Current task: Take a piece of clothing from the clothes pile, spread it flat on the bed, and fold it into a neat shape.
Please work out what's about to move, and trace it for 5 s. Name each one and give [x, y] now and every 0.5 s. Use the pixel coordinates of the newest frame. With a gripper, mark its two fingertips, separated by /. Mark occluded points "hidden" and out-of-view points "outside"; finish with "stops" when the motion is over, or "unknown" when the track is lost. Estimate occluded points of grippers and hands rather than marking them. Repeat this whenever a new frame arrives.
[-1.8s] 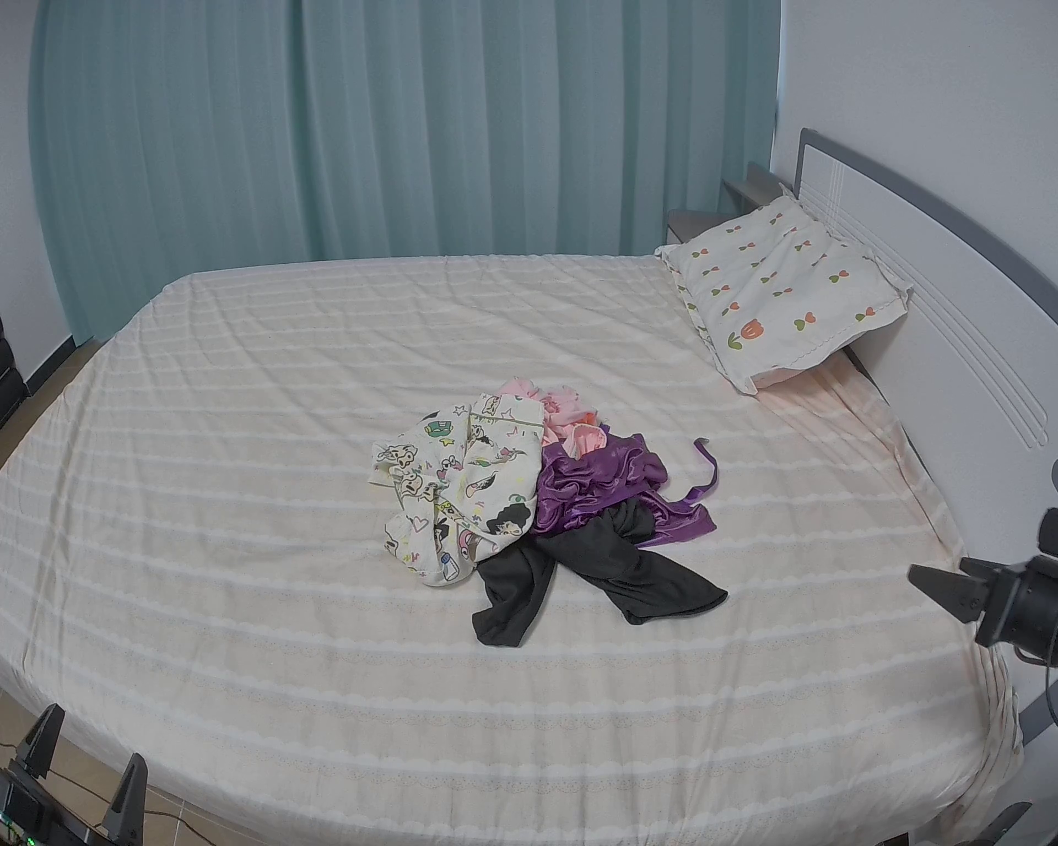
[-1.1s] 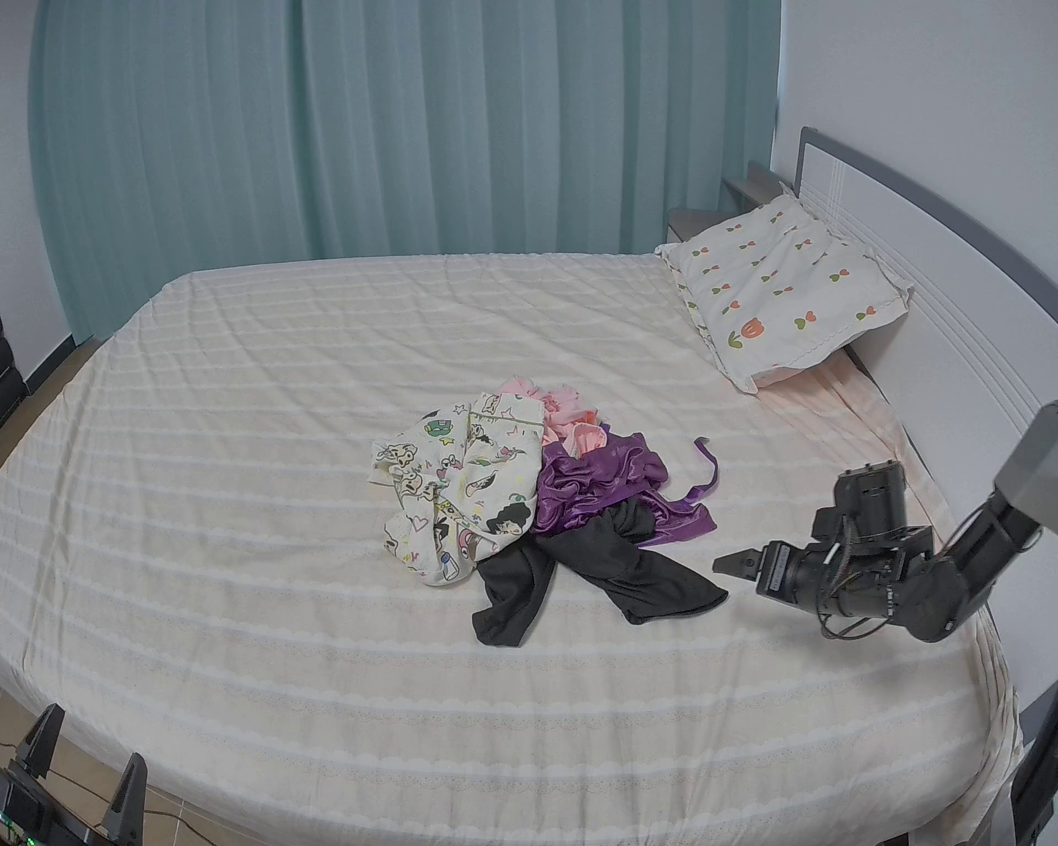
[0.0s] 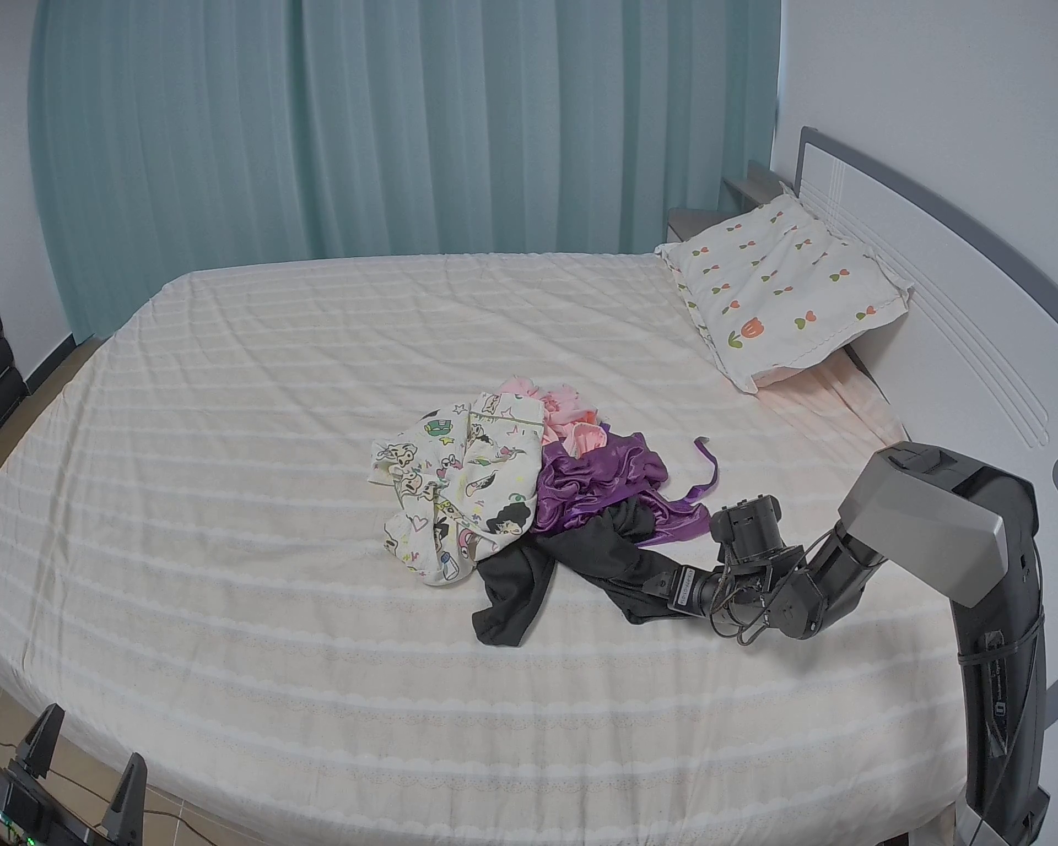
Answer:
black T-shirt: [587, 565] [586, 565] [585, 564] [584, 563] [584, 563] [584, 563] [584, 563] [584, 563] [577, 544] [559, 539] [559, 562]
robot's left gripper: [59, 707]/[136, 754] [59, 707]/[136, 754] [26, 678]/[95, 729] [102, 652]/[169, 722] [237, 639]/[308, 676] [374, 612]/[450, 603] [468, 606]/[538, 592] [503, 600]/[515, 596] [477, 552]/[482, 549] [423, 431]/[427, 427] [427, 505]/[431, 502]
robot's right gripper: [649, 585]/[709, 604] [654, 585]/[660, 587] [675, 598]/[679, 600] [686, 591]/[689, 593] [687, 591]/[689, 593] [685, 598]/[687, 601] [683, 601]/[685, 604] [680, 597]/[682, 600] [680, 551]/[682, 553] [724, 379]/[724, 383] [682, 463]/[683, 466]

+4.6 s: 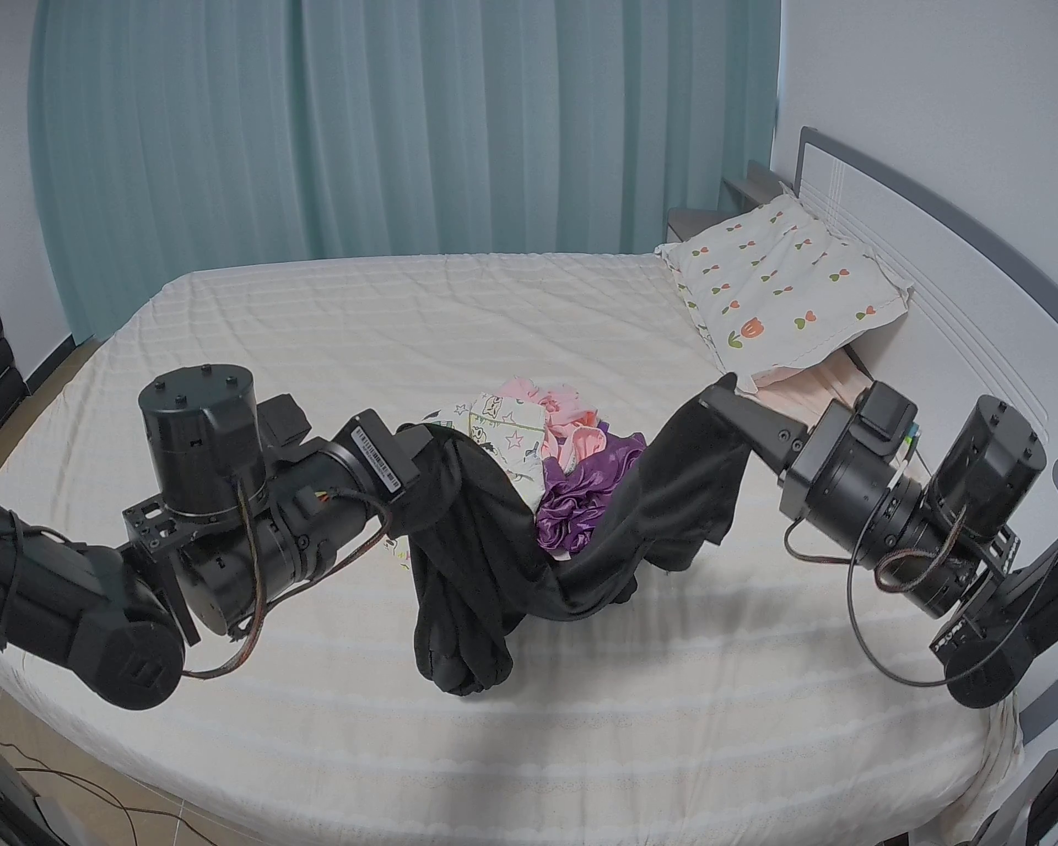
black T-shirt: [555, 539] [560, 568] [562, 581] [557, 568] [534, 557] [511, 555] [512, 560] [517, 565] [519, 582] [522, 608] [512, 611]
robot's left gripper: [420, 439]/[424, 435] [429, 521]/[434, 517] [428, 542]/[432, 538] [402, 520]/[407, 517] [363, 474]/[367, 470] [326, 442]/[329, 438] [320, 442]/[323, 437] [317, 440]/[320, 435] [317, 467]/[320, 463] [309, 513]/[312, 509] [228, 459]/[231, 455]
robot's right gripper: [710, 391]/[712, 395] [684, 479]/[685, 481] [689, 488]/[691, 491] [694, 470]/[696, 472] [694, 443]/[695, 445] [676, 433]/[677, 435] [676, 427]/[677, 428] [689, 418]/[691, 419] [703, 433]/[704, 434] [731, 527]/[732, 527] [846, 412]/[844, 414]

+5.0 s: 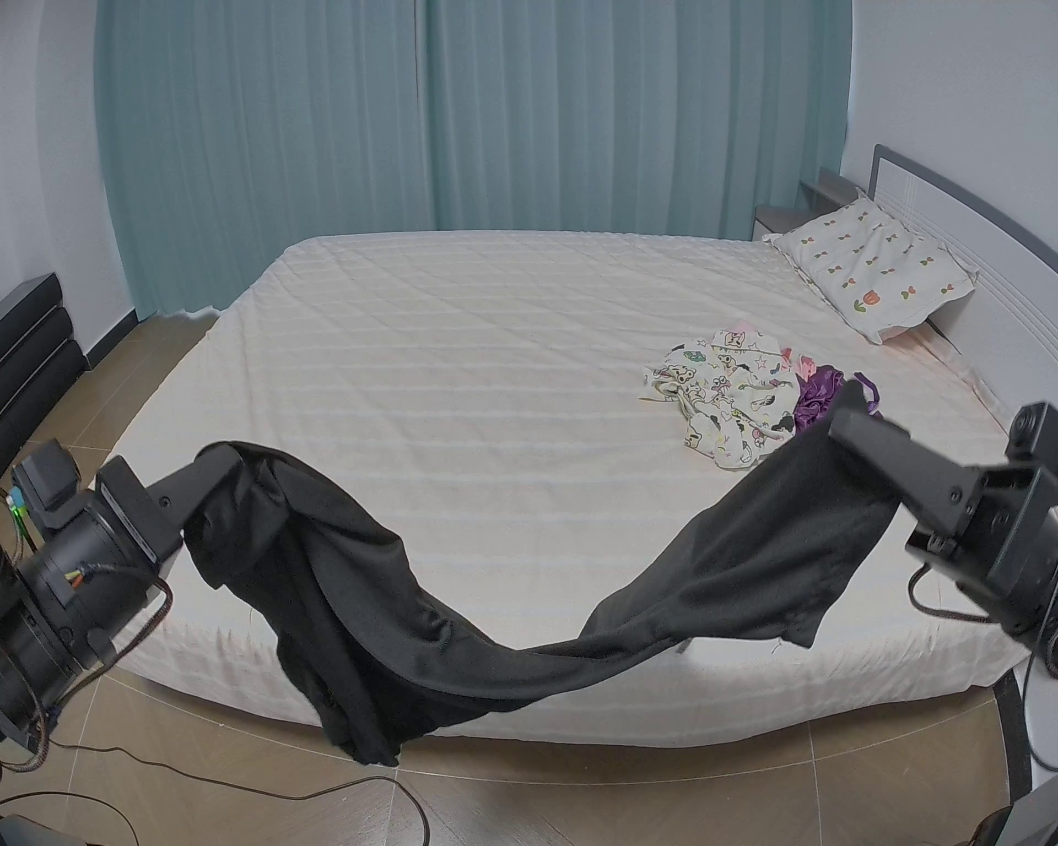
black T-shirt: [512, 611] [524, 583] [535, 555] [537, 566] [537, 603] [541, 637] [536, 680] [531, 688] stops
robot's left gripper: [228, 459]/[231, 455] [210, 398]/[213, 392] [259, 444]/[263, 440] [287, 450]/[291, 446] [316, 462]/[319, 458] [349, 490]/[352, 486] [344, 533]/[389, 474] [307, 522]/[348, 464] [290, 512]/[332, 460] [287, 549]/[329, 497] [279, 568]/[322, 515]
robot's right gripper: [846, 412]/[844, 414] [841, 129]/[840, 135] [685, 180]/[687, 185] [652, 199]/[655, 203] [644, 230]/[647, 234] [634, 296]/[636, 299] [607, 370]/[659, 405] [665, 412]/[716, 446] [678, 435]/[726, 471] [682, 379]/[716, 434] [683, 511]/[738, 553]

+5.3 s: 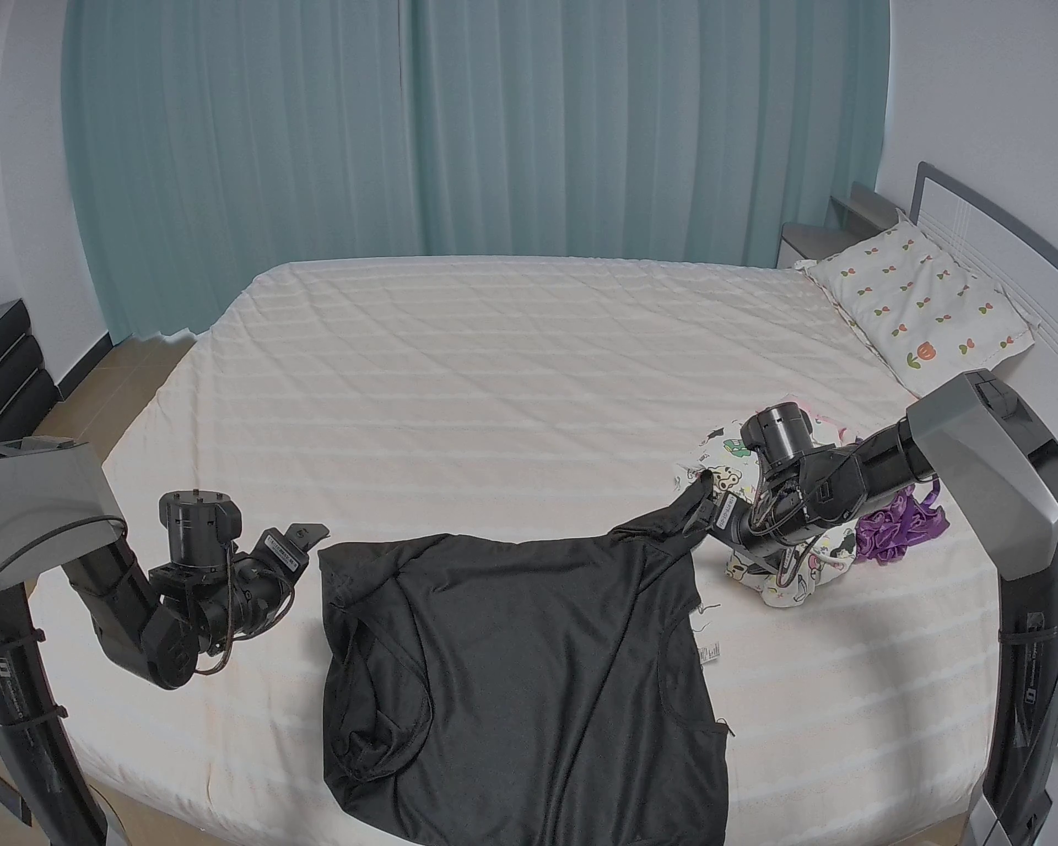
black T-shirt: [527, 687] [527, 687] [531, 670] [535, 653] [539, 636] [532, 637] [526, 637] [519, 638] [516, 657] [512, 677] [509, 692]
robot's left gripper: [286, 590]/[324, 532] [296, 632]/[336, 576] [320, 700]/[376, 663] [331, 696]/[401, 673] [353, 690]/[357, 689] [287, 731]/[291, 731] [256, 736]/[288, 725] [246, 673]/[300, 635] [256, 637]/[306, 591] [294, 591]/[341, 542] [330, 581]/[339, 574]
robot's right gripper: [689, 530]/[748, 567] [697, 574]/[755, 609] [717, 621]/[768, 654] [715, 641]/[766, 671] [713, 645]/[764, 674] [710, 649]/[762, 677] stops

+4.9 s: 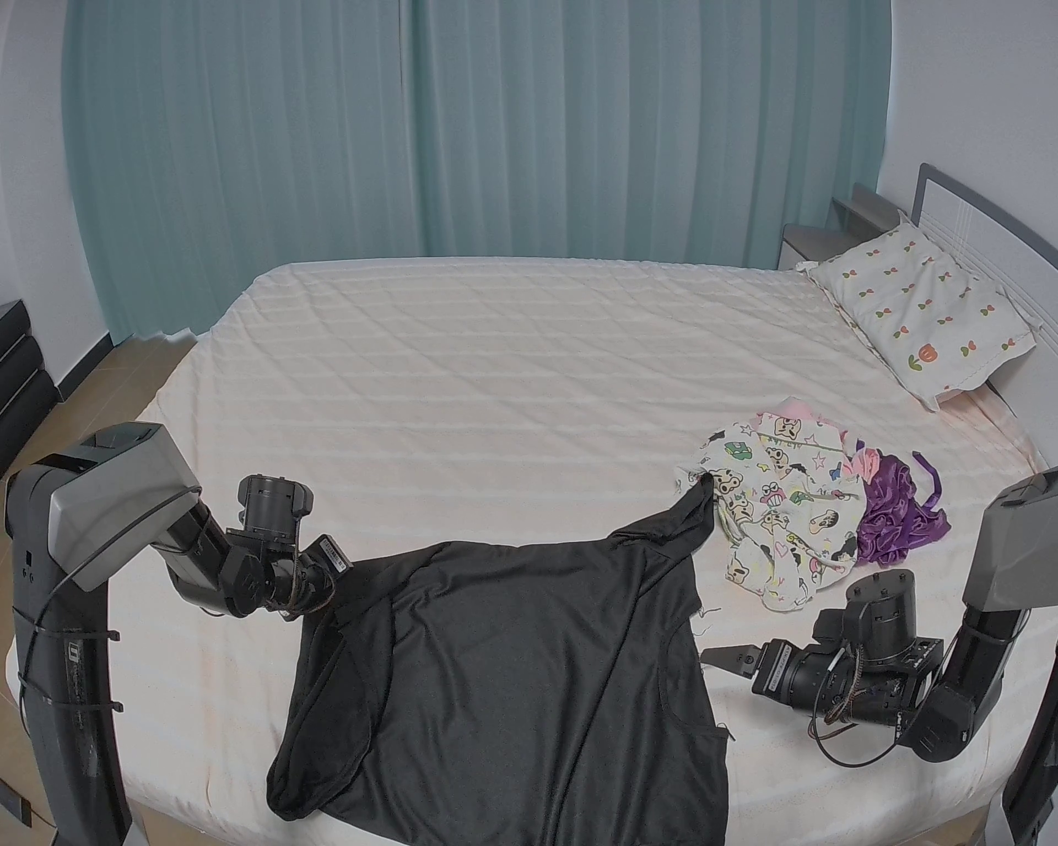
black T-shirt: [509, 692] [506, 686] [500, 673] stops
robot's left gripper: [320, 588]/[346, 566] [325, 522]/[328, 519] [307, 494]/[310, 492] [280, 520]/[321, 477] [289, 493]/[322, 439] [292, 574]/[333, 525] [309, 590]/[358, 547] [301, 593]/[350, 553] [314, 561]/[323, 554] [294, 520]/[296, 518] [278, 541]/[314, 503]

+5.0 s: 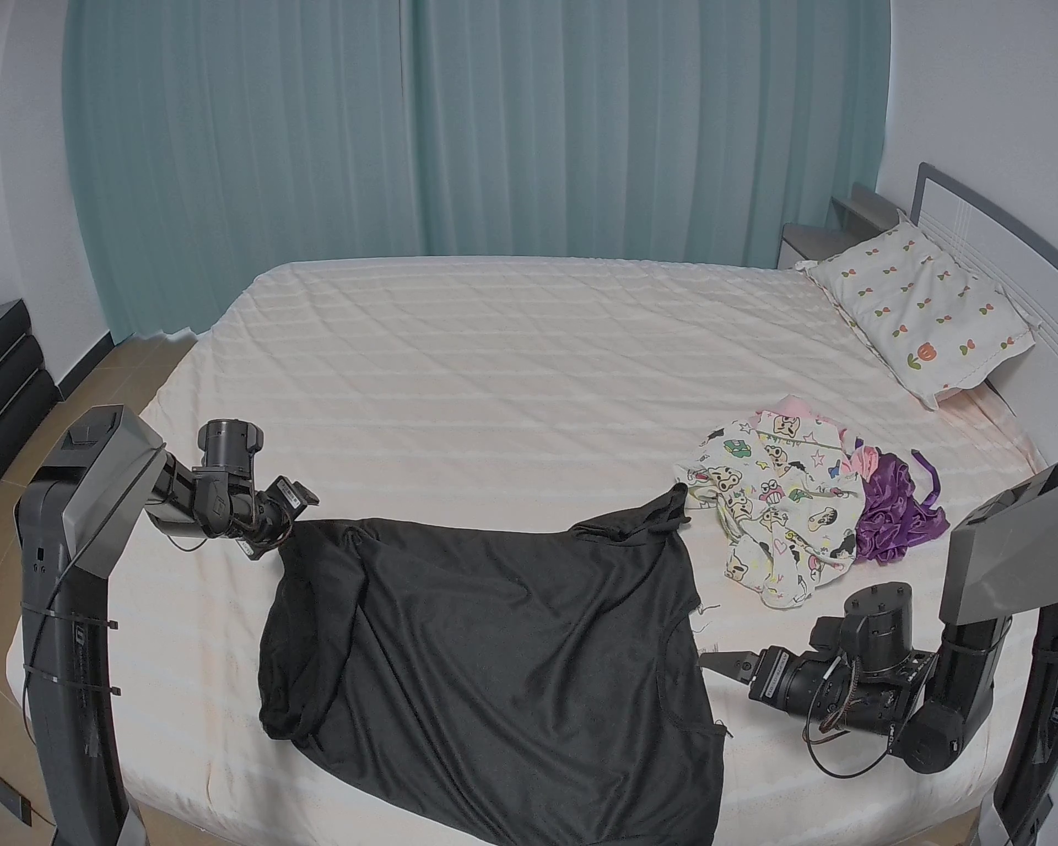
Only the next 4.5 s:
black T-shirt: [499, 668] [499, 664] [509, 633] [512, 611] [511, 611] [501, 613] [503, 616] [511, 630] [498, 638] [498, 638]
robot's left gripper: [278, 541]/[314, 503] [273, 576]/[314, 525] [272, 636]/[312, 585] [286, 655]/[339, 615] [290, 668]/[294, 667] [258, 691]/[261, 689] [249, 697]/[252, 695] [248, 734]/[251, 733] [214, 746]/[274, 727] [209, 666]/[257, 628]
robot's right gripper: [703, 656]/[753, 682] [704, 662]/[754, 688] [704, 664]/[755, 689] [703, 662]/[754, 687] [699, 673]/[752, 694] [659, 699]/[721, 709] [705, 699]/[708, 699] [762, 713]/[765, 713] [730, 703]/[791, 704] [719, 653]/[773, 672]

